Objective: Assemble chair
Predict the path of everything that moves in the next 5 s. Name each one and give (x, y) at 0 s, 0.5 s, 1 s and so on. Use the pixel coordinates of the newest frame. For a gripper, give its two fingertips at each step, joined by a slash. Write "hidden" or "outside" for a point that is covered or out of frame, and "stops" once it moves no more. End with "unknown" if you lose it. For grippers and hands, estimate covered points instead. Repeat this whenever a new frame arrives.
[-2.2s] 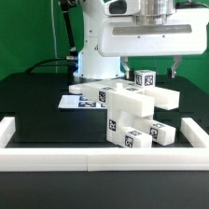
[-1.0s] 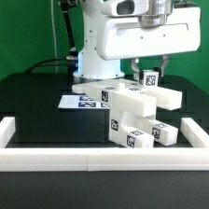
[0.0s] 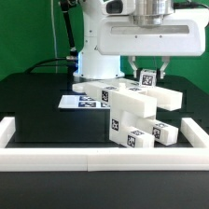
gripper: (142, 78)/(156, 78) (144, 77)/(157, 79) (137, 77)/(168, 79) (136, 79)/(169, 78) (137, 80)/(165, 77) (140, 81)/(159, 77) (144, 80)/(156, 78) (143, 79)/(157, 78) (143, 79)/(157, 79) (144, 78)/(158, 80) (145, 78)/(159, 80)

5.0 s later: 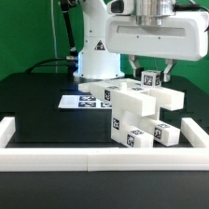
gripper: (145, 78)/(159, 80) (138, 78)/(170, 80) (138, 80)/(170, 78) (138, 81)/(166, 77) (142, 81)/(161, 77) (146, 80)/(158, 78) (145, 79)/(160, 79) (140, 77)/(168, 76) (145, 65)/(178, 64) (148, 64)/(180, 63) (167, 67)/(198, 69)

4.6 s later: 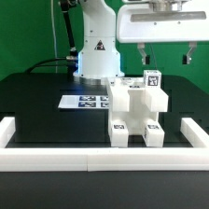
white chair assembly: (135, 109) (135, 109) (135, 109) (135, 109) (135, 108) (134, 107) (130, 105) (127, 106) (123, 108) (120, 110) (120, 110)
white tagged cube nut: (153, 79) (153, 79) (153, 79) (152, 79) (152, 78) (150, 77) (144, 76) (140, 76) (135, 77) (133, 79) (133, 79)
gripper: (151, 64)/(182, 64) (168, 70)/(199, 72) (164, 78)/(195, 80) (162, 84)/(191, 87) (157, 85)/(186, 88) (153, 86)/(183, 88) (146, 87)/(176, 89) (142, 87)/(172, 89) (135, 88)/(166, 91) (133, 90)/(164, 93) (138, 84)/(168, 86)

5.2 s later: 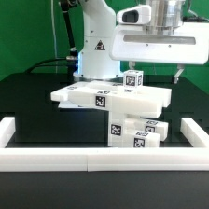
gripper: (142, 80)/(172, 82) (151, 80)/(179, 81) (151, 81)/(179, 82) (138, 84)/(166, 85) (133, 87)/(161, 88) (123, 88)/(150, 91) (123, 89)/(150, 91) (130, 92)/(156, 95) (135, 93)/(162, 97) (136, 98)/(163, 101) (135, 102)/(161, 106)

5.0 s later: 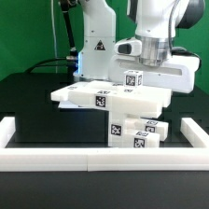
white tagged cube nut: hidden hidden hidden hidden hidden hidden hidden (144, 89) (143, 91) (137, 76) (134, 66)
gripper: (135, 102)/(161, 106) (134, 104)/(160, 109) (133, 106)/(159, 110) (132, 107)/(159, 111) (132, 110)/(159, 114) (139, 111)/(152, 114) (139, 111)/(150, 113) (138, 97)/(150, 99) (137, 93)/(148, 94) (130, 78)/(142, 79) (129, 67)/(141, 68)

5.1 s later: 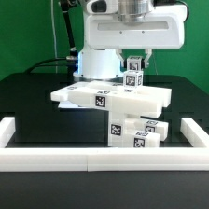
white tagged cube nut: (134, 64) (131, 51) (127, 44) (124, 42) (122, 51) (120, 61) (117, 67) (117, 75) (120, 78) (121, 80) (122, 82)
gripper: (129, 68)/(141, 68) (124, 53)/(137, 52) (122, 50)/(136, 49) (115, 46)/(130, 45) (116, 56)/(131, 55) (112, 67)/(128, 67) (108, 72)/(124, 72) (110, 80)/(126, 81) (112, 82)/(127, 82) (113, 84)/(129, 85) (114, 85)/(129, 86)

